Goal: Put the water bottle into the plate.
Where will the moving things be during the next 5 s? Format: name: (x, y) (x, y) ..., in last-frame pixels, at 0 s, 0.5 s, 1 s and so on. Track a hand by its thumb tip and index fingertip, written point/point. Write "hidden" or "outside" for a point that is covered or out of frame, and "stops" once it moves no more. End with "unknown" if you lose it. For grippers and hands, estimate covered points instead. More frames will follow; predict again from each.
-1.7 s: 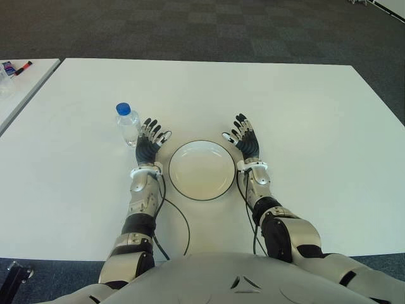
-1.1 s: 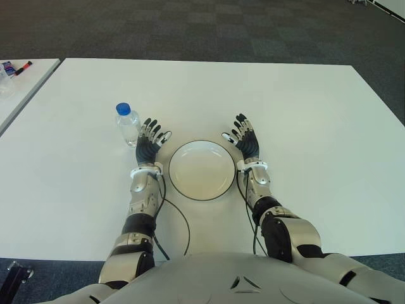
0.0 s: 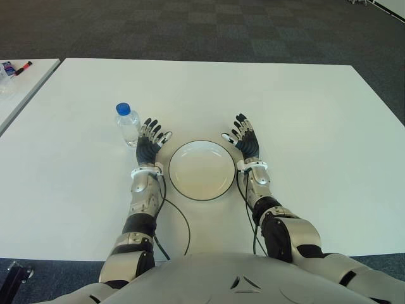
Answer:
left robot hand: (171, 133)/(150, 119) (172, 129)/(147, 111) (173, 126)/(145, 104) (172, 122)/(140, 96) (167, 120)/(126, 90) (162, 117)/(113, 84) (154, 117)/(101, 82) (144, 118)/(92, 86) (133, 120)/(83, 89) (132, 119)/(86, 88) (133, 117)/(93, 85)

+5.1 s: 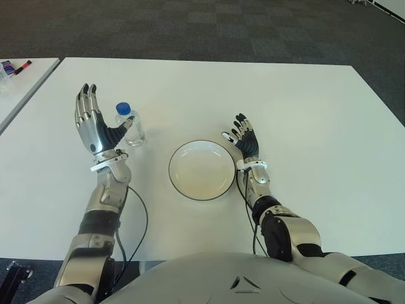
clear water bottle with blue cap: (130, 125) (130, 125) (130, 125) (130, 125) (130, 125) (130, 125) (131, 125) (134, 123) (137, 121) stops
left robot hand: (134, 117)/(94, 85) (135, 114)/(96, 84) (142, 111)/(103, 79) (147, 108)/(108, 77) (149, 109)/(113, 82) (151, 111)/(115, 89) (152, 110)/(116, 89) (155, 110)/(121, 93) (156, 115)/(124, 102) (155, 121)/(125, 109) (156, 122)/(126, 110)

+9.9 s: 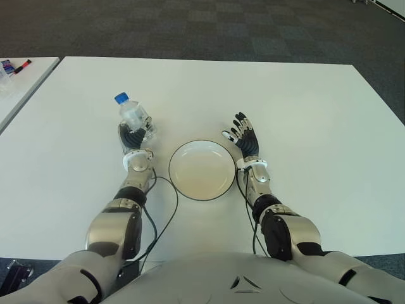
clear water bottle with blue cap: (136, 118) (140, 115) (143, 112) (151, 111) (166, 112) (177, 122) (191, 129) (196, 138) stops
left robot hand: (150, 118)/(127, 118) (155, 116)/(128, 116) (160, 115)/(130, 115) (169, 116)/(136, 115) (184, 122)/(147, 117) (194, 132)/(160, 122) (208, 142)/(175, 127) (209, 150)/(183, 133) stops

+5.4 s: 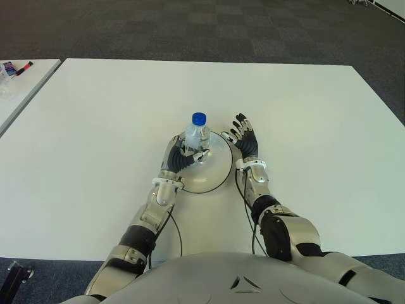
clear water bottle with blue cap: (197, 138) (198, 139) (198, 140) (200, 141) (201, 143) (202, 143) (204, 155) (205, 165) stops
left robot hand: (209, 151)/(184, 134) (209, 151)/(185, 133) (210, 152)/(186, 133) (210, 155)/(189, 132) (211, 157)/(191, 130) (213, 160)/(192, 126) (213, 159)/(194, 121) (213, 157)/(194, 117) (211, 154)/(191, 117) (211, 154)/(191, 117) (209, 151)/(188, 115)

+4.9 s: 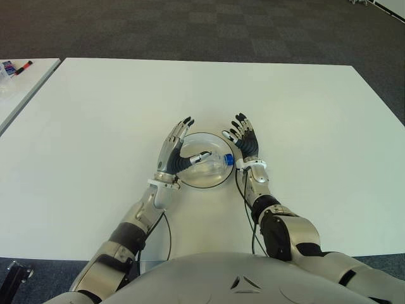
left robot hand: (210, 153)/(190, 117) (202, 144)/(182, 108) (174, 118)/(151, 96) (168, 115)/(146, 98) (169, 117)/(146, 101) (171, 121)/(148, 107) (175, 128)/(153, 114) (174, 127)/(151, 113) (174, 128)/(150, 115) (173, 130)/(150, 117) (170, 133)/(146, 119)
right robot hand: (223, 132)/(240, 113) (223, 132)/(240, 113) (224, 131)/(241, 113) (224, 131)/(241, 113) (223, 131)/(240, 113) (223, 131)/(240, 113) (224, 130)/(241, 113) (228, 128)/(247, 113) (232, 127)/(250, 114) stops

